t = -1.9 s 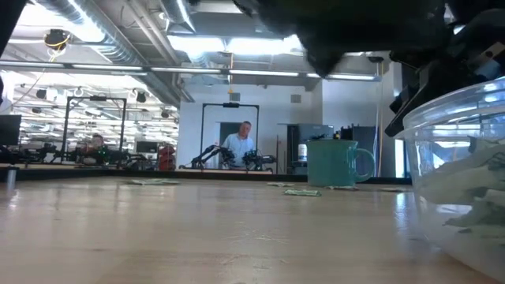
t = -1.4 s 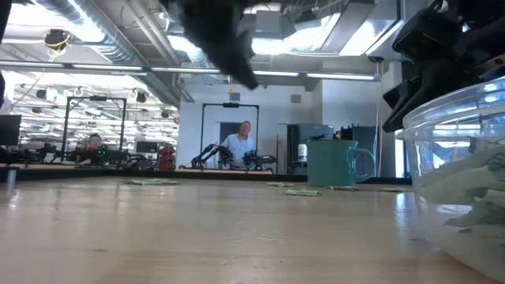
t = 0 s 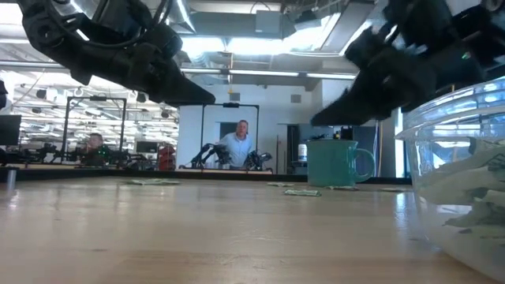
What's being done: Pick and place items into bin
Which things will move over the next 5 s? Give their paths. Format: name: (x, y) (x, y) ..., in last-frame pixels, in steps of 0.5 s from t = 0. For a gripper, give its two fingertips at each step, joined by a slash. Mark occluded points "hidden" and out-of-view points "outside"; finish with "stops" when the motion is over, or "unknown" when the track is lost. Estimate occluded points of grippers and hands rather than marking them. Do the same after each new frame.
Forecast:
pale green tea packet: (302, 192) (303, 192) (304, 192) (304, 188) (317, 175) (371, 146) (424, 118) (468, 99) (474, 121) (480, 143) (483, 156)
robot's right gripper: (310, 122)/(307, 125) (302, 190)/(301, 187) (307, 196)/(306, 193) (307, 195)/(307, 194) (305, 170)/(305, 170) (383, 52)/(377, 59) (501, 23)/(482, 40) outside outside (414, 32)/(402, 60) (396, 139)/(404, 140)

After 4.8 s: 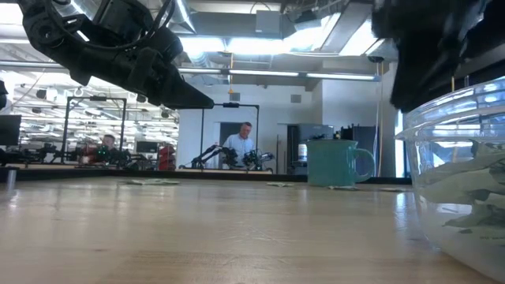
pale green tea packet: (394, 190) (394, 190) (392, 189) (385, 182) (378, 176) (383, 121) (396, 35) (435, 42) (482, 73) hidden hidden
robot's left gripper: (213, 105)/(212, 103) (212, 106)/(211, 105) (212, 106)/(211, 105) (212, 107)/(211, 106) (212, 107)/(211, 106) (212, 107)/(211, 106) (212, 107)/(211, 106) (211, 110)/(209, 109) (210, 112)/(209, 111) (209, 113)/(208, 112) (208, 115)/(207, 115)
robot's right gripper: (390, 108)/(395, 112) (376, 165)/(384, 167) (385, 181)/(391, 181) (392, 199)/(397, 198) (387, 190)/(387, 190) (353, 138)/(353, 138) (394, 12)/(394, 12) outside outside outside (417, 89)/(415, 92)

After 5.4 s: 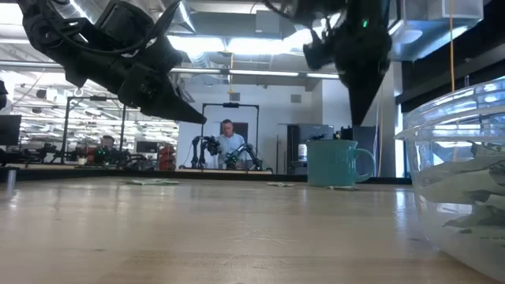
pale green tea packet: (342, 188) (342, 188) (342, 188) (342, 188) (341, 187) (337, 169) (354, 92) (422, 50) (482, 70) (478, 98) (477, 101)
robot's left gripper: (205, 120)/(204, 120) (208, 115)/(207, 114) (209, 114)/(207, 114) (208, 115)/(207, 115) (208, 115)/(206, 115) (208, 115)/(206, 115) (208, 115)/(206, 115) (208, 115)/(206, 115) (208, 115)/(206, 115) (208, 115)/(206, 115) (199, 134)/(198, 133)
robot's right gripper: (355, 127)/(356, 127) (341, 166)/(343, 166) (334, 172)/(342, 173) (344, 189)/(352, 188) (352, 197)/(356, 196) (356, 184)/(356, 184) (347, 110)/(347, 111) outside outside outside (418, 75)/(409, 83)

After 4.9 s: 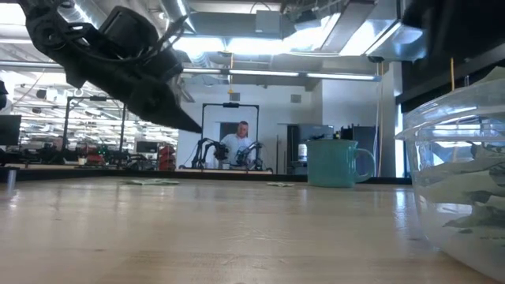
pale green tea packet: (163, 182) (163, 182) (163, 182) (163, 182) (166, 181) (183, 164) (224, 119) (289, 38) (404, 8) hidden (456, 90)
robot's left gripper: (202, 129)/(201, 129) (180, 157)/(179, 158) (172, 158)/(171, 158) (170, 172)/(169, 174) (169, 184)/(169, 185) (172, 181)/(172, 181) (222, 121)/(222, 121) (291, 35)/(291, 35) outside outside outside
robot's right gripper: (441, 68)/(429, 78) (358, 87)/(355, 94) (346, 99)/(344, 104) (325, 103)/(324, 107) (317, 103)/(316, 107) (320, 113)/(319, 117) (344, 109)/(339, 116) (351, 109)/(344, 116) (362, 127)/(355, 133) (366, 131)/(359, 137) (366, 131)/(359, 137)

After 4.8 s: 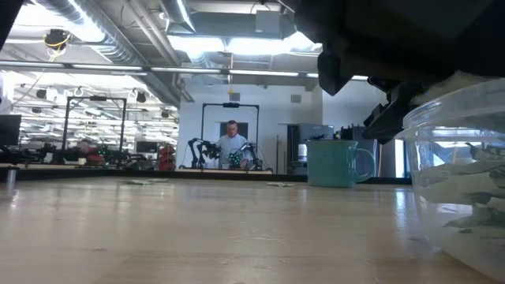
pale green tea packet: (137, 182) (137, 182) (137, 182) (137, 182) (137, 182) (137, 182) (142, 182) (143, 176) (200, 133) (258, 73) (370, 39)
robot's left gripper: outside (402, 18)/outside (246, 70)/(246, 66) (177, 128)/(178, 128) (155, 155)/(154, 157) (151, 168)/(148, 170) (146, 187)/(143, 188) (146, 183)/(145, 183) (202, 140)/(202, 139) (269, 51)/(268, 50) (345, 7)/(345, 5)
robot's right gripper: (366, 131)/(359, 137) (366, 131)/(359, 137) (368, 132)/(361, 139) (368, 131)/(360, 138) (363, 129)/(356, 135) (355, 134)/(351, 139) (355, 134)/(351, 139) (355, 134)/(351, 139) (350, 138)/(347, 142) stops

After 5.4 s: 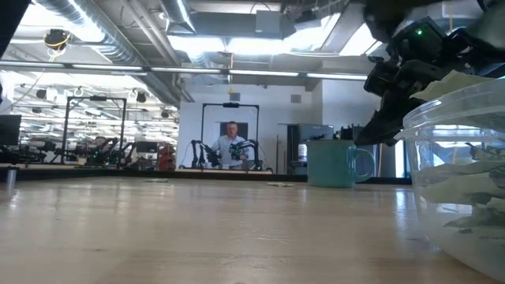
pale green tea packet: (483, 159) (483, 164) (483, 169) (483, 174) stops
pale green tea packet: (478, 107) (475, 123) (473, 139) (470, 151) stops
pale green tea packet: (456, 89) (454, 107) (453, 125) (451, 139) stops
pale green tea packet: (491, 28) (488, 64) (485, 101) (483, 129) stops
pale green tea packet: (156, 181) (156, 181) (156, 181) (156, 181) (156, 181) (156, 181) (156, 181) (156, 180) (156, 179) (191, 149) (217, 127)
robot's left gripper: outside outside (487, 26)/outside (307, 51)/(305, 42) (240, 99)/(238, 95) (199, 118)/(199, 118) (172, 150)/(172, 151) (164, 179)/(163, 181) (161, 182)/(161, 182) (178, 167)/(178, 167) (250, 91)/(250, 91)
robot's right gripper: (354, 139)/(351, 145) (363, 141)/(358, 146) (364, 140)/(360, 146) (376, 149)/(370, 154) (388, 150)/(381, 156) (379, 140)/(372, 146) (364, 131)/(358, 137) (362, 132)/(356, 137) (362, 132)/(357, 138) (361, 133)/(356, 138) (357, 137)/(353, 141)

